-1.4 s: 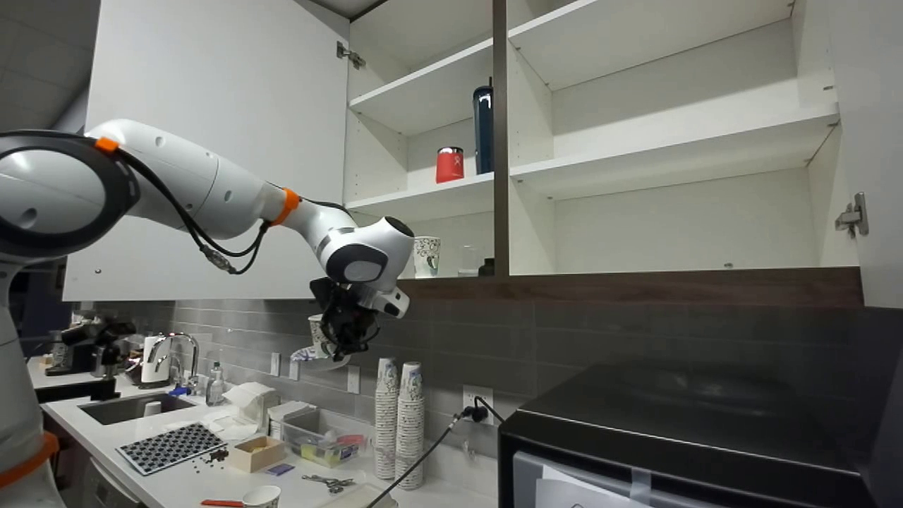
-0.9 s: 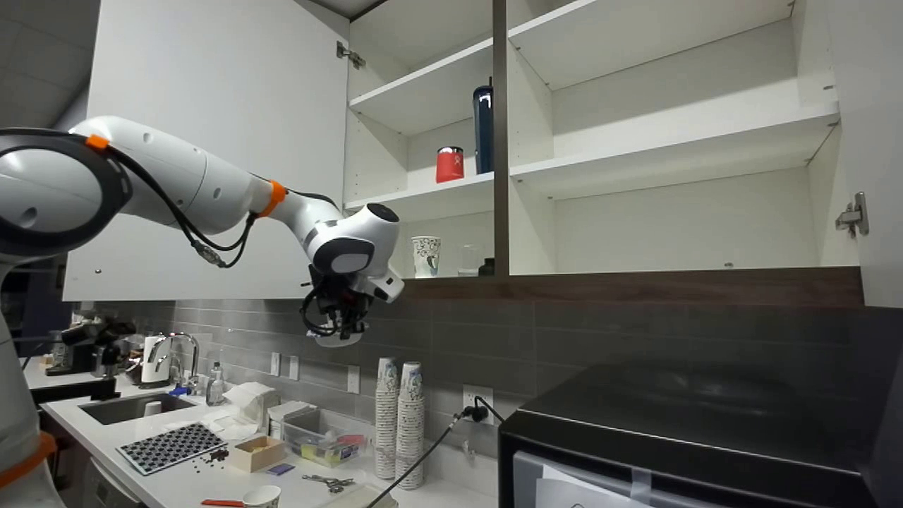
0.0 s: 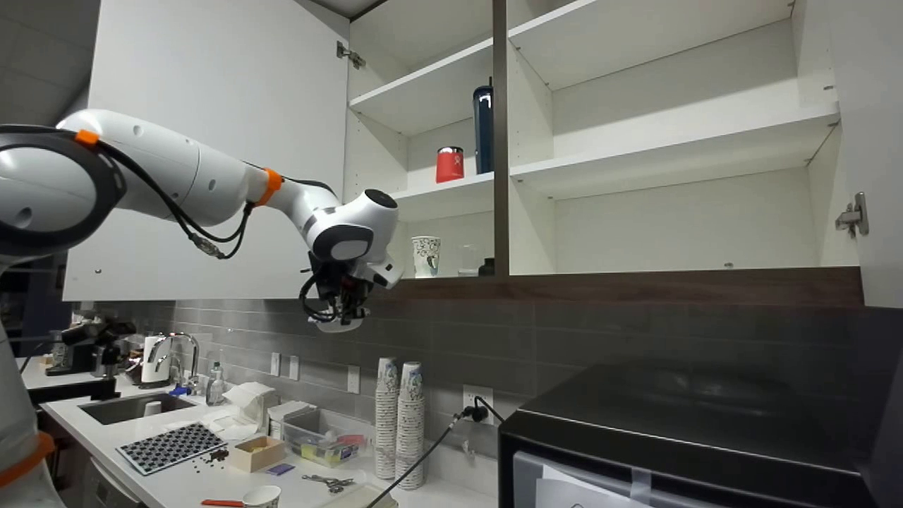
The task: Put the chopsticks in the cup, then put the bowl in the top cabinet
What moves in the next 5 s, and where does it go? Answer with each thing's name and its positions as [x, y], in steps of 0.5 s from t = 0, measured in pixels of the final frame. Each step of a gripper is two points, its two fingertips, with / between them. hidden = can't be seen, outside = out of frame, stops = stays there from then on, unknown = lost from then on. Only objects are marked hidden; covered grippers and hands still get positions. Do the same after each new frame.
white paper bowl: [337, 322] [333, 295] [334, 289] [341, 282] [347, 277] [351, 274] [364, 266] [372, 266] [379, 268] stops
patterned paper cup: [339, 302] [335, 276] [337, 270] [344, 264] [349, 260] [353, 257] [365, 252] [374, 252] [382, 254] stops
gripper: [345, 326]/[345, 325] [342, 298]/[341, 297] [343, 292]/[343, 292] [349, 286]/[349, 286] [353, 279]/[353, 279] [356, 277]/[356, 276] [366, 269]/[366, 268] [375, 268]/[375, 268] [381, 269]/[381, 269] [385, 270]/[385, 270] [381, 277]/[381, 271]

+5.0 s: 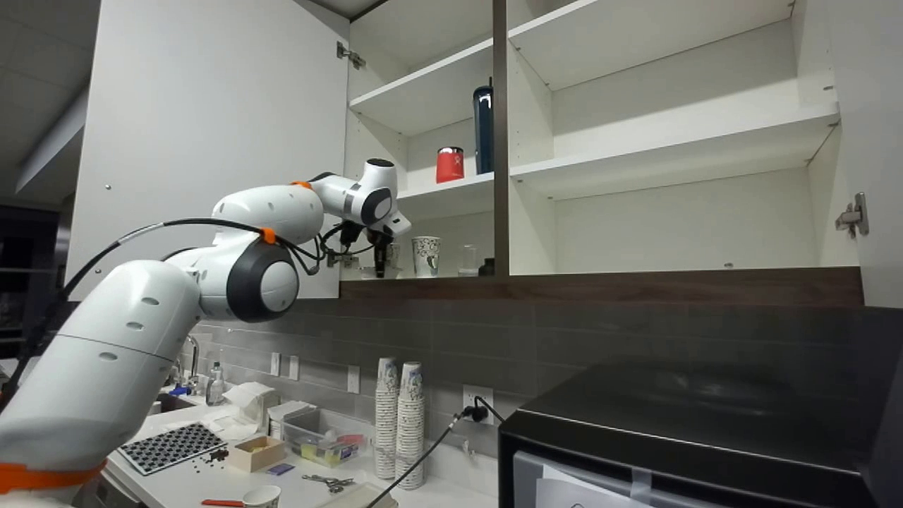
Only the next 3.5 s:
gripper: [381, 277]/[381, 271] [385, 270]/[385, 253] [387, 262]/[386, 242] [384, 242]/[380, 220] [381, 236]/[373, 212] [387, 232]/[368, 208] [396, 228]/[371, 208] [386, 234]/[360, 212]

